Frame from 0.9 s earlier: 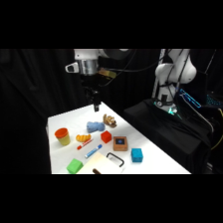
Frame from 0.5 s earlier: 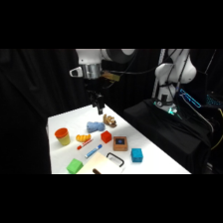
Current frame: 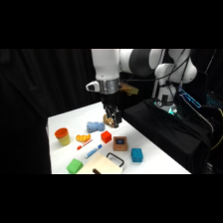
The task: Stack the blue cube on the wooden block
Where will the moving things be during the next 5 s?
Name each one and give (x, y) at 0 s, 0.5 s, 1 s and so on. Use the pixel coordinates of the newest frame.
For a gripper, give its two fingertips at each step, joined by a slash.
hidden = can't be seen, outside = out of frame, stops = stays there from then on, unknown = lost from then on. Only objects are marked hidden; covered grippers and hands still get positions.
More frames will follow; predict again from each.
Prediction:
blue cube: (137, 155) (137, 155) (137, 155) (137, 155) (137, 155) (136, 154) (136, 154) (136, 150) (135, 145) (128, 138) (123, 134)
black robot gripper: (116, 126)/(108, 117) (132, 143)/(123, 130) (135, 149)/(128, 135) (137, 155)/(131, 140) (138, 157)/(133, 144) (138, 158)/(134, 147) (138, 159)/(135, 151) (138, 155)/(135, 146) (138, 150)/(134, 141) (131, 142)/(127, 134) (124, 138)/(122, 131)

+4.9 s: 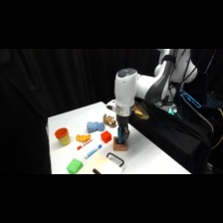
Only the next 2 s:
blue cube: (123, 134) (120, 134) (120, 137) stops
black robot gripper: (124, 138)/(122, 131) (121, 138)/(120, 131) (121, 140)/(119, 133) (121, 143)/(119, 135) (123, 146)/(118, 132)

